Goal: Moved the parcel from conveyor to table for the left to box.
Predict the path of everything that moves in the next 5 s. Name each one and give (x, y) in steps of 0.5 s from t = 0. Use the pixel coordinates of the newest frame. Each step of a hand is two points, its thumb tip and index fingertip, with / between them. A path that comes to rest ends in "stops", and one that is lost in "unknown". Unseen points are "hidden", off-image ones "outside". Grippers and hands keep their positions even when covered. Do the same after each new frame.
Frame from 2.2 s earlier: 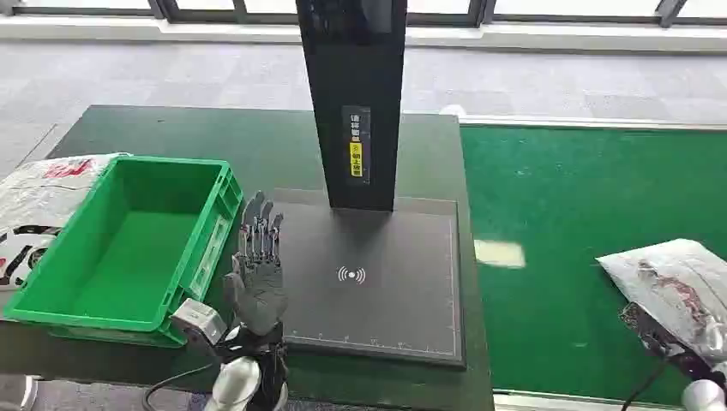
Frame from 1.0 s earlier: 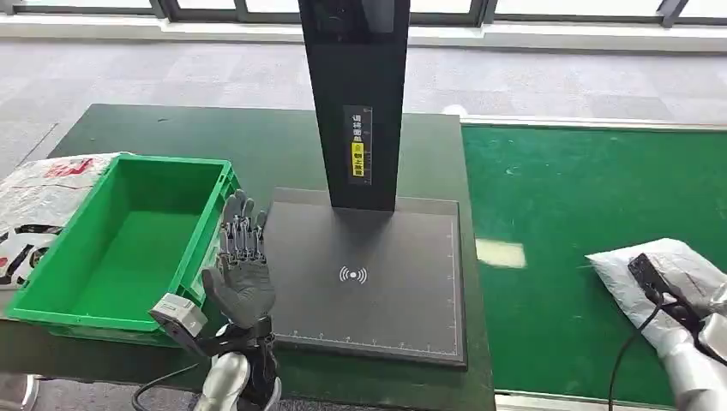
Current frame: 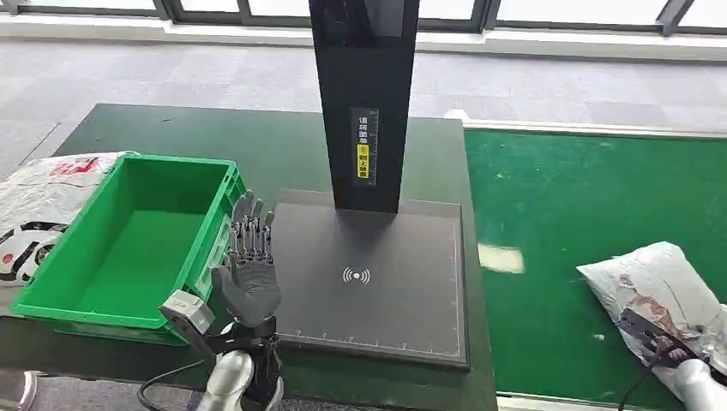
white mailer with brown print: (659, 308) (655, 312) (655, 318) (629, 304) (591, 272) (547, 240) (457, 237) (368, 234) (317, 238) (324, 251) (317, 270)
left robot hand: (216, 270)/(249, 192) (218, 268)/(251, 191) (219, 268)/(252, 191) (220, 267)/(252, 190) (218, 267)/(250, 188) (216, 266)/(250, 188) (220, 264)/(248, 190) (223, 261)/(247, 192) (226, 258)/(248, 190) (229, 253)/(251, 184) (225, 255)/(211, 182)
right robot hand: (685, 338)/(725, 312) (682, 343)/(718, 318) (670, 338)/(693, 325) (629, 313)/(657, 307) (596, 288)/(625, 278) (564, 272)/(593, 248) (481, 261)/(507, 233) (397, 249)/(422, 218) (350, 252)/(373, 208) (358, 277)/(381, 206) (354, 313)/(393, 224)

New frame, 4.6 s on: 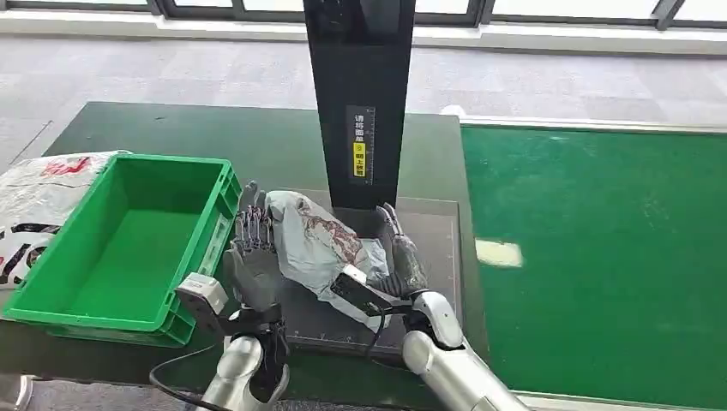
white mailer with brown print: (325, 253) (314, 274) (301, 284) (297, 285) (294, 286) (286, 299) (278, 314) (279, 306) (298, 258) (284, 220) (230, 144)
white mailer with red print: hidden hidden hidden (724, 265) (721, 267) (718, 271) (716, 274) (714, 277) (711, 280) (708, 283) (705, 286)
left robot hand: (229, 252)/(252, 183) (224, 256)/(201, 182) (248, 265)/(208, 179) (330, 290)/(290, 202) (336, 333)/(328, 255) (318, 349)/(322, 290) (300, 356)/(308, 318) (293, 342)/(304, 314) (295, 291)/(303, 257) (273, 246)/(273, 213) (218, 159)/(206, 125)
right robot hand: (359, 282)/(383, 205) (353, 320)/(395, 229) (417, 324)/(510, 234) (456, 325)/(575, 240) (482, 319)/(609, 239) (486, 313)/(615, 234) (485, 309)/(613, 229) stops

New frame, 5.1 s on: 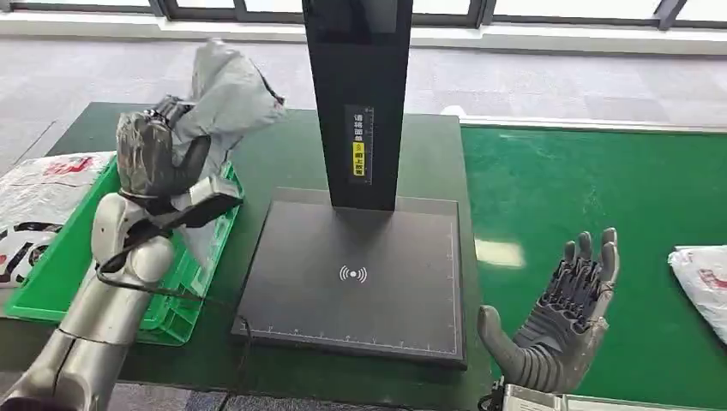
white mailer with brown print: (218, 127) (142, 57) (108, 43) (127, 93) (128, 161) (134, 204) (160, 211) (163, 216) stops
white mailer with red print: (704, 286) (701, 290) (699, 293) (696, 296) (694, 300) (691, 303) (687, 306) (683, 308) (679, 310) (675, 310) (670, 309)
left robot hand: (206, 140)/(191, 104) (123, 9)/(102, 0) (85, 0)/(68, 0) (111, 66)/(94, 36) (116, 132)/(95, 107) (119, 162)/(89, 121) (148, 186)/(106, 143) (136, 224)/(98, 170) (152, 255)/(139, 187) (159, 268)/(159, 190) (161, 276)/(171, 190)
right robot hand: (485, 308)/(611, 229) (485, 309)/(611, 230) (484, 312)/(609, 234) (484, 316)/(605, 237) (480, 316)/(600, 236) (476, 317)/(591, 237) (465, 318)/(573, 238) (450, 298)/(545, 228) (459, 267)/(544, 206) (526, 284)/(597, 235) (605, 313)/(661, 278)

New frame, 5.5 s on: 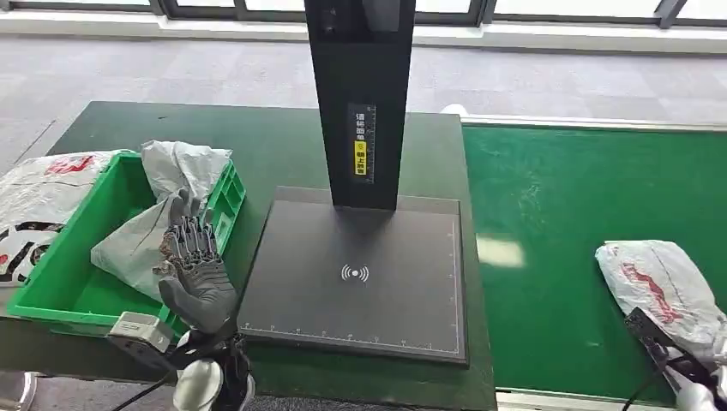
white mailer with red print: (666, 309) (660, 310) (655, 312) (642, 292) (621, 230) (517, 208) (373, 246) (367, 259) (360, 277) (363, 286) (363, 290)
left robot hand: (164, 284)/(183, 190) (176, 277)/(192, 189) (188, 272)/(200, 190) (190, 273)/(201, 193) (183, 277)/(193, 195) (182, 277)/(192, 195) (190, 269)/(199, 191) (196, 263)/(204, 187) (205, 254)/(212, 183) (211, 252)/(212, 182) (251, 263)/(241, 178)
right robot hand: (684, 343)/(725, 320) (683, 346)/(720, 329) (680, 347)/(711, 337) (664, 326)/(691, 319) (647, 274)/(672, 262) (577, 250)/(582, 234) (441, 279)/(448, 258) (427, 287)/(436, 267) (419, 295)/(442, 248) (416, 316)/(445, 255) (409, 333)/(449, 266)

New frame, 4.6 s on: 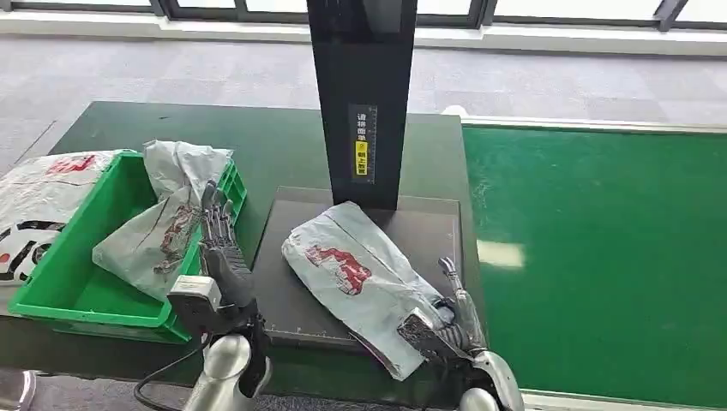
white mailer with red print: (363, 287) (363, 291) (364, 291) (365, 291) (365, 282) (363, 276) (355, 273) (335, 260) (279, 235) (214, 209) (163, 188)
crinkled white mailer: hidden hidden hidden hidden (724, 260) (722, 263) (720, 266) (717, 269) (715, 272) (712, 276) (709, 280)
left robot hand: (212, 252)/(211, 182) (260, 266)/(249, 177) (318, 297)/(301, 203) (349, 331)/(348, 247) (357, 327)/(368, 253) (361, 311)/(373, 271) (359, 304)/(370, 282) (340, 278)/(341, 257) (280, 249)/(272, 230) (211, 221)/(194, 205) (155, 198)/(128, 183)
right robot hand: (416, 320)/(445, 259) (408, 336)/(450, 268) (415, 332)/(458, 261) (422, 332)/(464, 248) (423, 329)/(466, 235) (428, 321)/(469, 224) (430, 316)/(468, 220) (434, 320)/(474, 225) (436, 329)/(478, 233) (438, 339)/(481, 240) (440, 347)/(483, 245)

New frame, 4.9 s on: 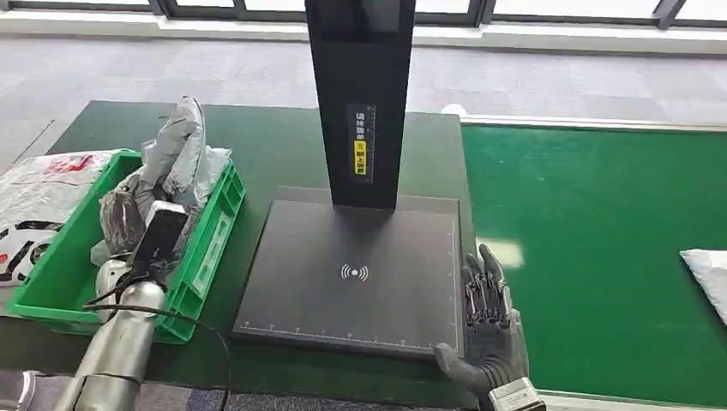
white mailer with red print: (162, 187) (164, 193) (166, 199) (173, 202) (171, 202) stops
crinkled white mailer: (710, 279) (707, 284) (704, 289) (702, 293) (700, 296) (697, 299) (695, 301) (692, 303) (688, 304) (683, 303) (677, 301)
left robot hand: (156, 199)/(132, 185) (150, 195)/(111, 172) (144, 192)/(91, 160) (128, 188)/(64, 163) (124, 229)/(81, 202) (103, 270)/(89, 213) (102, 271)/(108, 183) (119, 272)/(138, 187) (134, 272)/(159, 190) (147, 268)/(168, 192) (159, 264)/(177, 194)
right robot hand: (440, 347)/(483, 245) (441, 345)/(486, 245) (441, 343)/(489, 245) (440, 342)/(488, 244) (432, 342)/(478, 246) (449, 317)/(508, 240) (518, 297)/(584, 239) (633, 326)/(673, 283) (701, 345)/(725, 313) (699, 347)/(725, 323) (696, 350)/(725, 333)

